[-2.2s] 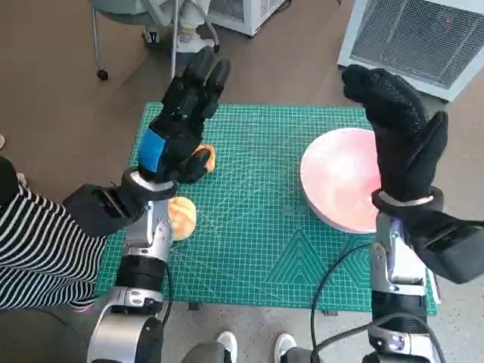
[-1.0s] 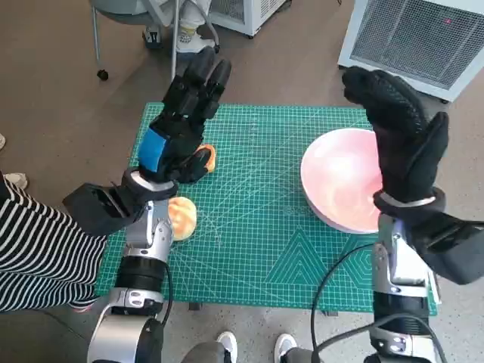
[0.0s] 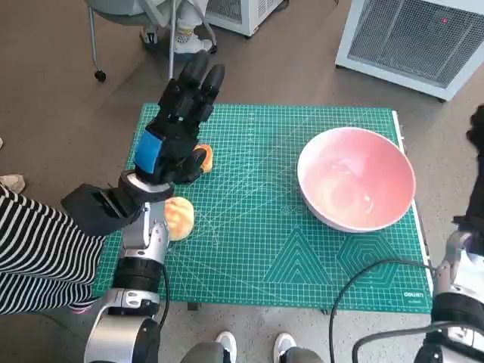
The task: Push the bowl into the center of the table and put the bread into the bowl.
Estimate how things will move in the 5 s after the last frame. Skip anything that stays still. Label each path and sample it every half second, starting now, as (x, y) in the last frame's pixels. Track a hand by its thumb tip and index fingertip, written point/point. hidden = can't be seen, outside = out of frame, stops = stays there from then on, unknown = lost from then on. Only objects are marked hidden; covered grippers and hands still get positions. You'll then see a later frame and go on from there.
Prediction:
pink bowl: (359, 181) (347, 182) (334, 182) (321, 183) (303, 184) (285, 184) (279, 185) stops
hand on the left: (202, 152)/(220, 67) (199, 152)/(216, 67) (195, 153)/(211, 66) (192, 153)/(207, 66) (188, 153)/(201, 68) (184, 154)/(195, 70) (189, 155)/(201, 72) (201, 155)/(214, 72) (207, 151)/(224, 60) (191, 146)/(211, 56) (173, 133)/(182, 44)
hand on the right: (482, 147)/(480, 112) (460, 145)/(445, 120) (436, 142)/(410, 128) (413, 138)/(378, 133) (394, 131)/(359, 127) (375, 123)/(341, 121) (386, 112)/(340, 101) (414, 98)/(348, 72) (416, 112)/(337, 74) (415, 115)/(332, 77) (417, 114)/(332, 76)

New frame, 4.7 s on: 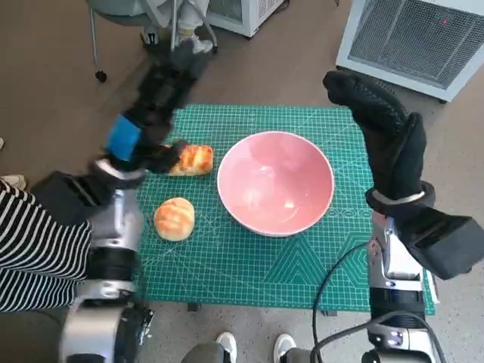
long striped bread: (188, 159) (188, 159) (188, 159) (188, 159) (188, 159) (188, 159) hidden hidden (188, 159) (190, 162) (201, 137)
hand on the left: (183, 144)/(204, 56) (166, 126)/(166, 36) (167, 137)/(174, 64) (175, 151)/(184, 85) (182, 165)/(194, 106) (188, 175)/(201, 122) (190, 181)/(204, 130) (192, 186)/(206, 139) (193, 182)/(207, 142) (194, 181)/(209, 148) (199, 155)/(221, 120)
hand on the right: (415, 115)/(330, 77) (418, 113)/(333, 75) (415, 113)/(332, 77) (420, 114)/(336, 77) (424, 115)/(340, 78) (430, 118)/(344, 80) (435, 125)/(350, 85) (441, 132)/(355, 89) (449, 142)/(364, 95) stops

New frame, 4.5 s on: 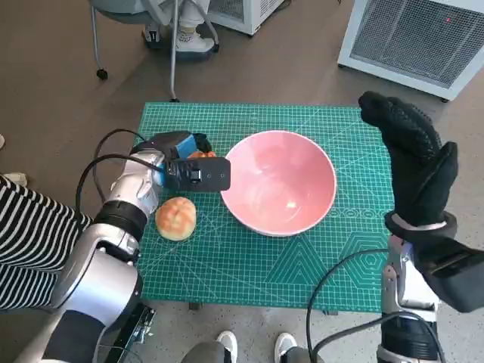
long striped bread: (190, 162) (201, 137) (212, 111) (223, 86) (255, 115) (277, 151) (282, 175) (278, 191) stops
hand on the left: (194, 181)/(209, 148) (199, 155)/(221, 120) (205, 129)/(233, 92) (211, 103)/(245, 64) (243, 132)/(277, 98) (262, 165)/(301, 140) (268, 187)/(307, 165) (265, 196)/(314, 166) (249, 197)/(306, 144) (188, 187)/(236, 123) (156, 205)/(204, 142)
hand on the right: (451, 144)/(366, 97) (448, 144)/(364, 98) (446, 144)/(362, 99) (444, 144)/(360, 101) (448, 146)/(361, 102) (448, 149)/(362, 105) (450, 152)/(364, 107) (449, 155)/(366, 109) (446, 156)/(365, 110) (450, 154)/(368, 109) (438, 153)/(358, 112)

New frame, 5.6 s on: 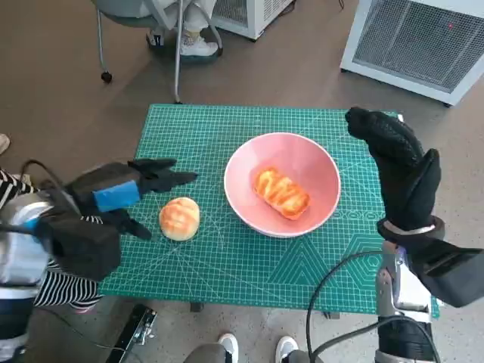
round bread bun: (176, 219) (176, 219) (176, 219) (175, 216) (170, 200) (175, 172) (213, 147) (247, 159) (259, 168) (262, 169) (275, 214)
hand on the left: (149, 236)/(196, 176) (167, 251)/(209, 198) (174, 248)/(213, 203) (173, 235)/(207, 211) (170, 219)/(197, 199) (175, 194)/(202, 171) (213, 171)/(240, 147) (245, 182)/(275, 162) (252, 191)/(295, 161) (253, 191)/(305, 144) (259, 180)/(300, 107)
hand on the right: (433, 151)/(353, 113) (434, 150)/(353, 112) (437, 151)/(354, 111) (439, 152)/(355, 111) (439, 152)/(356, 111) (441, 151)/(358, 111) (442, 151)/(359, 111) (445, 153)/(362, 111) (451, 155)/(367, 110) (452, 155)/(368, 109) (451, 150)/(367, 105)

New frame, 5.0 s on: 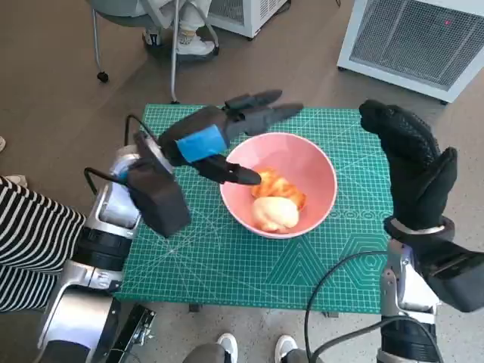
round bread bun: (275, 214) (271, 211) (267, 209) stops
hand on the left: (259, 180)/(300, 107) (238, 160)/(271, 78) (218, 140)/(241, 48) (216, 141)/(232, 47) (218, 147)/(229, 53) (216, 148)/(229, 55) (216, 149)/(230, 56) (217, 151)/(235, 56) (219, 146)/(225, 52) (232, 141)/(229, 53) (241, 138)/(236, 55)
hand on the right: (451, 150)/(367, 105) (458, 136)/(368, 90) (465, 123)/(370, 76) (464, 111)/(367, 65) (462, 102)/(364, 57) (461, 99)/(362, 56) (457, 97)/(360, 55) (452, 95)/(357, 54) stops

